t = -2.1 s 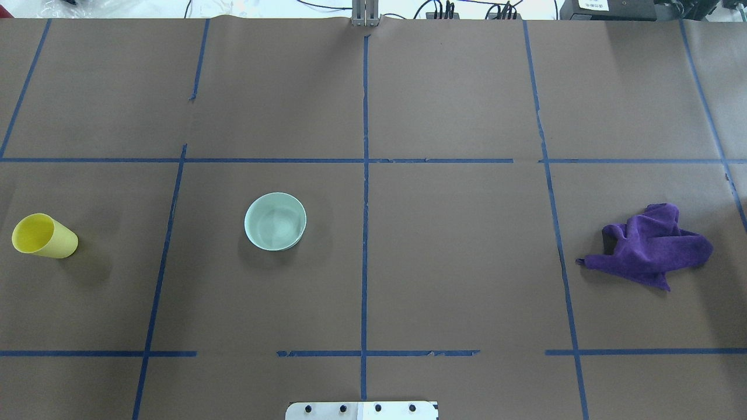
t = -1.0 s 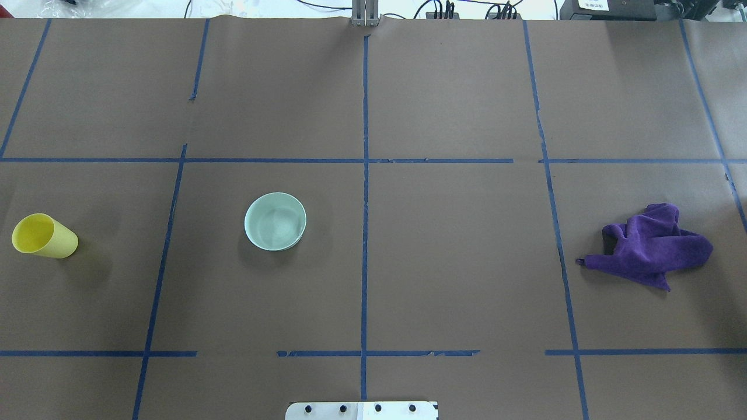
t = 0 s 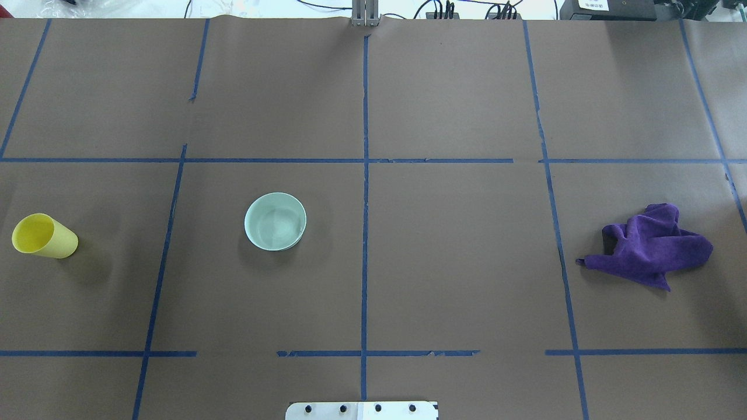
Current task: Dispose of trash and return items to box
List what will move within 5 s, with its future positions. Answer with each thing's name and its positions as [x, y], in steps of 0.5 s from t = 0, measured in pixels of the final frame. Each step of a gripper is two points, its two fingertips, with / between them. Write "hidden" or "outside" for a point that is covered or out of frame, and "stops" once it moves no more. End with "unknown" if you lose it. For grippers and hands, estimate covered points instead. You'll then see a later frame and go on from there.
yellow cup: [44, 237] [44, 237] [44, 237] [44, 237] [48, 234] [28, 237] hidden hidden hidden hidden hidden
left gripper: outside [20, 188]/[17, 196] [23, 200]/[20, 209] [35, 217]/[30, 225] [34, 217]/[30, 225] [13, 217]/[9, 225] outside outside outside outside outside

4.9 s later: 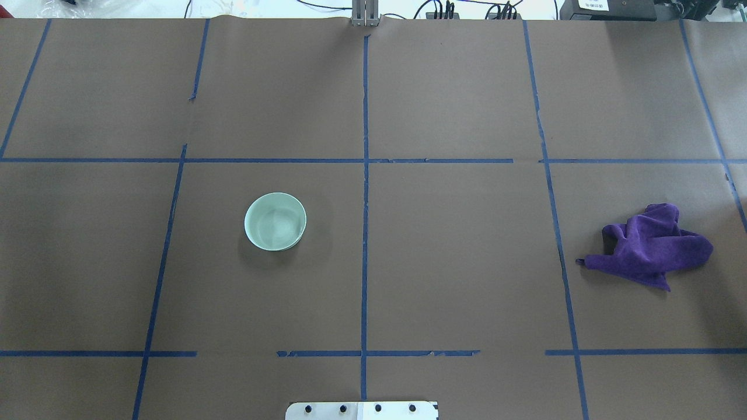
right gripper: outside outside outside [733, 149]/[736, 160] [638, 198]/[639, 207] [605, 240]/[606, 253] [617, 259]/[618, 269] [663, 228]/[665, 237] outside outside outside

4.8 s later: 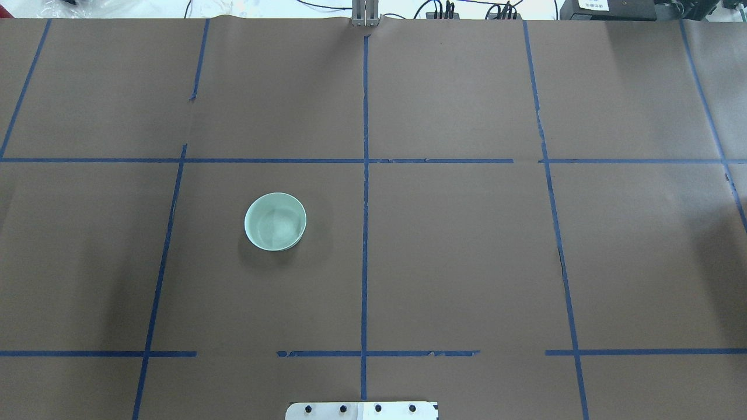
mint green bowl: [275, 222] [275, 222] [275, 222] [275, 222] [275, 222] [275, 222] [275, 222] [272, 219] [257, 195] hidden hidden
left gripper: outside outside outside [83, 136]/[82, 147] [158, 167]/[156, 177] [227, 194]/[225, 204] [264, 209]/[259, 219] [263, 210]/[257, 219] [242, 184]/[238, 192] outside outside

